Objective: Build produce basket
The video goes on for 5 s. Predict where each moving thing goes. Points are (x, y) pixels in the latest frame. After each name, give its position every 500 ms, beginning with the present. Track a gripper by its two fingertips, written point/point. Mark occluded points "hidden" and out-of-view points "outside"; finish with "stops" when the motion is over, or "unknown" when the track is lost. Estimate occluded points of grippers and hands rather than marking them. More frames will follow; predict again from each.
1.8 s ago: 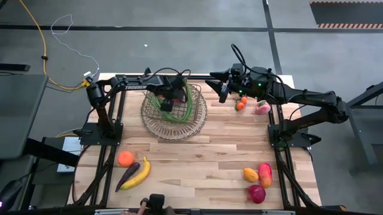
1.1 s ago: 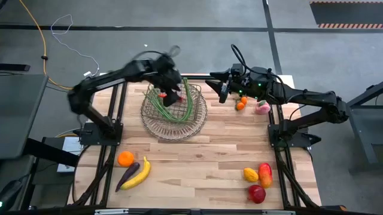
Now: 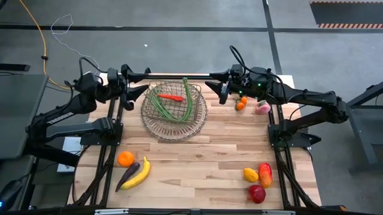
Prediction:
small tangerine cluster: (241, 103) (241, 103) (241, 103) (241, 103) (241, 103) (234, 105) (226, 107) (218, 109) (213, 102) (211, 100) hidden
robot's left gripper: (149, 75)/(149, 85) (154, 77)/(154, 85) (154, 76)/(155, 85) (154, 76)/(154, 84) (154, 76)/(154, 84) (154, 76)/(154, 84) (154, 76)/(154, 84) (154, 76)/(154, 84) (154, 76)/(154, 84) (160, 89)/(157, 98) (166, 94)/(166, 94)
robot's right gripper: (205, 82)/(209, 75) (228, 96)/(236, 92) (231, 101)/(238, 96) (232, 101)/(236, 96) (233, 103)/(236, 99) (233, 103)/(234, 102) (227, 104)/(227, 104) (214, 99)/(214, 99) (209, 90)/(209, 90) stops

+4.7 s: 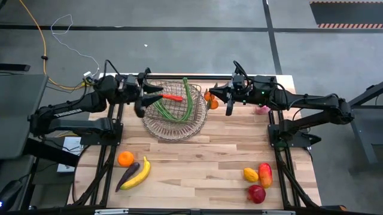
small tangerine cluster: (211, 100) hidden hidden (182, 107) stops
robot's left gripper: (164, 89)/(164, 95) (166, 95)/(166, 95) (165, 96)/(165, 96) (164, 97)/(164, 97) (165, 95)/(165, 95) (165, 95)/(165, 95) (165, 95)/(165, 95) (165, 95)/(165, 95) (165, 95)/(165, 96) (165, 96)/(165, 97) (166, 99)/(166, 99)
robot's right gripper: (209, 90)/(209, 90) (209, 91)/(209, 91) (181, 92)/(181, 92) (175, 95)/(175, 95) (177, 98)/(177, 98) (176, 97)/(179, 92) (199, 103)/(202, 95) (217, 100)/(218, 93) stops

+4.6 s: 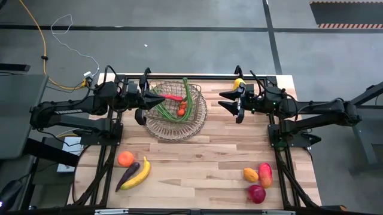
yellow-orange lemon: (251, 175) (251, 175) (251, 175) (251, 175) (251, 175) (252, 175) (253, 176) (241, 161) (223, 137) (209, 119) (203, 110)
robot's left gripper: (165, 99)/(165, 99) (166, 99)/(166, 99) (166, 97)/(166, 97) (165, 96)/(165, 96) (166, 99)/(166, 99) (166, 102)/(166, 102) (166, 102)/(166, 102) (166, 101)/(166, 101) (166, 100)/(166, 100) (153, 96)/(153, 96) (158, 94)/(158, 95)
robot's right gripper: (218, 102)/(219, 94) (218, 101)/(219, 95) (218, 108)/(217, 99) (221, 114)/(220, 101) (244, 153)/(253, 144) (248, 176)/(259, 168) (246, 178)/(256, 169) (248, 178)/(255, 170) (237, 161)/(242, 155) (197, 100)/(199, 92) (196, 96)/(197, 88)

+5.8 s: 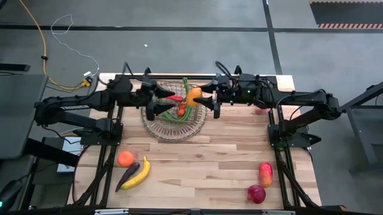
yellow-orange lemon: (194, 97) (190, 100) (184, 101) (176, 96) (164, 90) (147, 83) (159, 92) (162, 100) (162, 102) (162, 101) (166, 99)
robot's left gripper: (175, 94)/(176, 105) (188, 102)/(188, 111) (190, 103)/(190, 110) (188, 104)/(188, 110) (162, 88)/(163, 94) (149, 80)/(149, 88) (163, 94)/(162, 101) (164, 101)/(164, 109) (164, 100)/(164, 109) (164, 99)/(164, 107) (165, 92)/(167, 99)
robot's right gripper: (194, 99)/(195, 90) (188, 105)/(189, 96) (188, 106)/(189, 98) (188, 108)/(189, 99) (200, 101)/(203, 87) (216, 103)/(220, 93) (218, 101)/(218, 91) (218, 104)/(218, 92) (217, 109)/(217, 97) stops

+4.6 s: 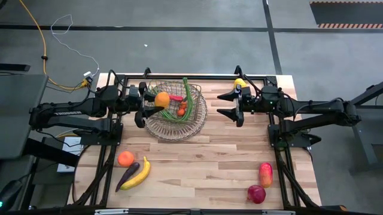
yellow-orange lemon: (162, 100) (167, 99) (172, 97) (174, 101) (176, 105) (178, 110) stops
robot's left gripper: (164, 99)/(164, 107) (165, 89)/(168, 95) (171, 98)/(175, 102) (171, 104)/(176, 107) (170, 104)/(176, 108) (170, 97)/(178, 102) (165, 85)/(173, 90) (169, 77)/(171, 85) (164, 79)/(162, 90) (159, 86)/(157, 96) (160, 89)/(157, 100)
robot's right gripper: (217, 110)/(217, 98) (217, 109)/(217, 98) (216, 111)/(217, 100) (216, 111)/(217, 100) (216, 111)/(217, 100) (216, 111)/(217, 100) (216, 111)/(217, 100) (216, 111)/(217, 100) (217, 109)/(217, 98) (217, 108)/(217, 97) (225, 95)/(234, 91)

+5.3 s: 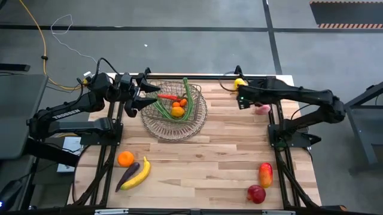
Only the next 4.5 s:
pink peach: (263, 108) (263, 108) (263, 108) (263, 108) (263, 108) (263, 108) (263, 108) (264, 108) (263, 102) (243, 91)
robot's left gripper: (160, 89)/(157, 99) (160, 89)/(156, 99) (161, 88)/(156, 101) (162, 89)/(158, 101) (160, 102)/(160, 103) (162, 107)/(162, 107) stops
robot's right gripper: (248, 102)/(261, 99) (258, 111)/(271, 110) (257, 110)/(269, 110) (258, 107)/(270, 107) (257, 103)/(269, 103) (258, 103)/(270, 103) (258, 107)/(269, 106) (259, 108)/(270, 106) (259, 103)/(268, 101) (241, 89)/(248, 88)

